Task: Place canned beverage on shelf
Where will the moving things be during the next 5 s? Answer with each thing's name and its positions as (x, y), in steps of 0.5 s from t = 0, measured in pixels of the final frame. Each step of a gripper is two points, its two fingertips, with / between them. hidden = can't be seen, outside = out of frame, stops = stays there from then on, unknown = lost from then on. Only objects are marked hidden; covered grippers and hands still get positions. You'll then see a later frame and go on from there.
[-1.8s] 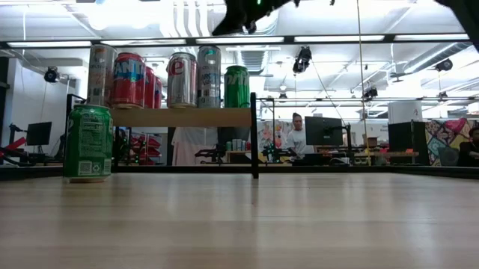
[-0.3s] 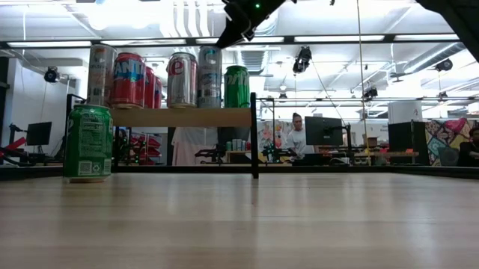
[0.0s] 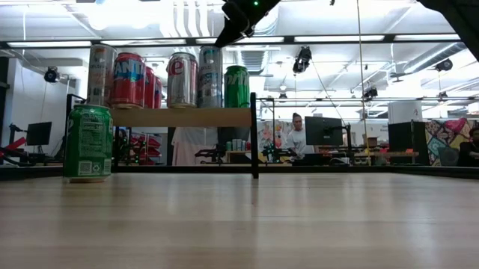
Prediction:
robot's left gripper: outside outside outside outside outside (166, 10)/(166, 10) (172, 32)/(172, 32) (173, 35)/(173, 35) (170, 14)/(170, 14) outside outside
robot's right gripper: (214, 48)/(214, 48) (214, 45)/(214, 45) (204, 44)/(204, 44) (205, 42)/(205, 42) (207, 40)/(207, 40) (214, 41)/(214, 41) (215, 44)/(215, 44) (214, 42)/(214, 42) (211, 33)/(211, 33) (204, 30)/(204, 30) (206, 39)/(206, 39)

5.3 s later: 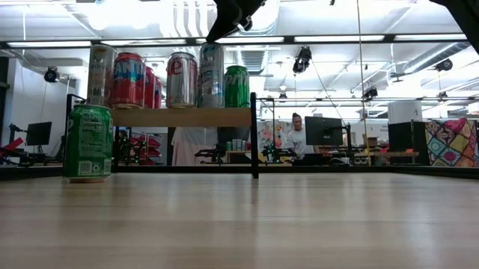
robot's right gripper: (207, 41)/(207, 41) (212, 37)/(212, 37) (212, 40)/(212, 40) (220, 34)/(220, 34) (228, 50)/(228, 50) (225, 48)/(225, 48) (207, 27)/(207, 27) (194, 7)/(194, 7) (205, 17)/(205, 17) (203, 31)/(203, 31) (209, 39)/(209, 39)

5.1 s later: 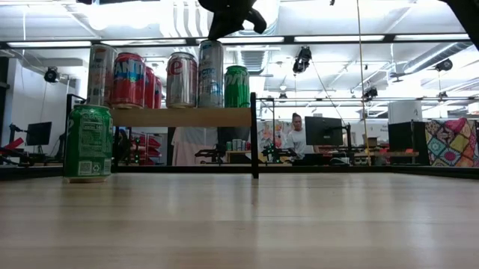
robot's left gripper: outside outside outside outside outside outside outside outside (94, 38)/(94, 38) (76, 78)/(94, 78) (78, 88)/(102, 94)
robot's right gripper: (210, 40)/(210, 40) (210, 40)/(210, 40) (211, 39)/(211, 39) (213, 38)/(213, 38) (208, 26)/(208, 26) outside outside outside outside stops

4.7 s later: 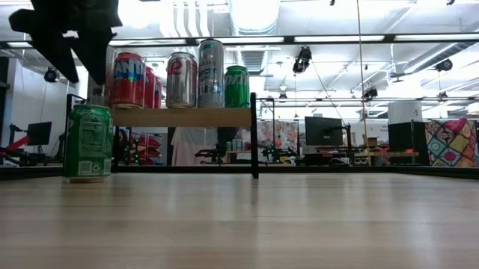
green Sprite can: (88, 143) (88, 143) (88, 143) (90, 141) (101, 127) (135, 96) (183, 55) (197, 43) (201, 42) (200, 42) (197, 43)
robot's left gripper: (77, 82)/(101, 84) (79, 91)/(103, 97) (81, 107)/(106, 114) (82, 126)/(109, 132) (88, 128)/(111, 131) (139, 53)/(159, 42) (176, 32)/(201, 22) (183, 31)/(210, 22) (186, 31)/(213, 22) (187, 32)/(215, 22) (185, 31)/(211, 24)
robot's right gripper: outside outside outside outside outside (262, 24)/(262, 24) (250, 24)/(250, 24) (255, 42)/(255, 42) (248, 33)/(254, 41) (211, 44)/(227, 46) (205, 49)/(218, 50)

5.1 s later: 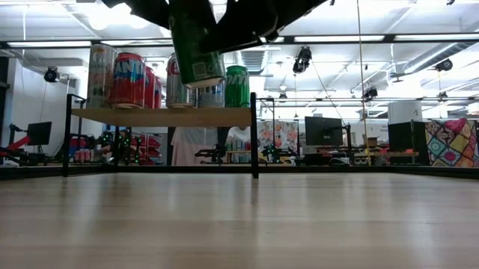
green Sprite can: (196, 43) (196, 38) (199, 44) (232, 55) (255, 38) (258, 17) (259, 3) (271, 18) (275, 23) stops
robot's left gripper: (186, 30)/(211, 24) (194, 22)/(216, 17) (194, 20)/(221, 13) outside outside outside outside (243, 10)/outside (243, 12)/outside (246, 4)/outside (261, 39)/(272, 3)
robot's right gripper: (203, 50)/(215, 51) (191, 45)/(197, 52) (193, 47)/(197, 52) (237, 79)/(235, 79) (261, 30)/(249, 47) outside/(245, 13) outside/(246, 7) (281, 2)/(255, 26) (286, 5)/(258, 30) (289, 7)/(260, 32) (285, 7)/(257, 31)

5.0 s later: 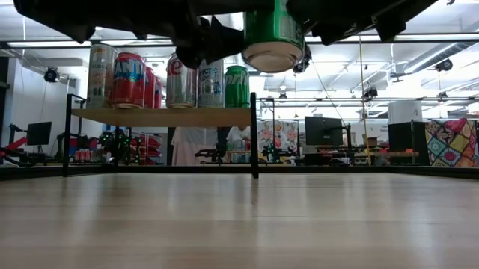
green Sprite can: (273, 25) (271, 21) (269, 23) (264, 28) (257, 34) (248, 29) (220, 13) stops
robot's left gripper: (260, 38)/(271, 2) (262, 40)/(273, 12) (261, 42)/(270, 19) (252, 46)/(263, 28) (250, 54)/(264, 30) (251, 56)/(264, 41) (217, 39)/(237, 33) (210, 38)/(232, 34) (207, 40)/(231, 38) (209, 39)/(233, 36) (209, 38)/(233, 33)
robot's right gripper: (285, 8)/(258, 32) (277, 10)/(253, 31) (278, 10)/(252, 37) (272, 20)/(252, 44) (259, 26)/(246, 44) (255, 21)/(241, 41) (255, 3)/(249, 30) outside/(263, 13) outside/(248, 13) outside/(219, 13) outside/(216, 12)

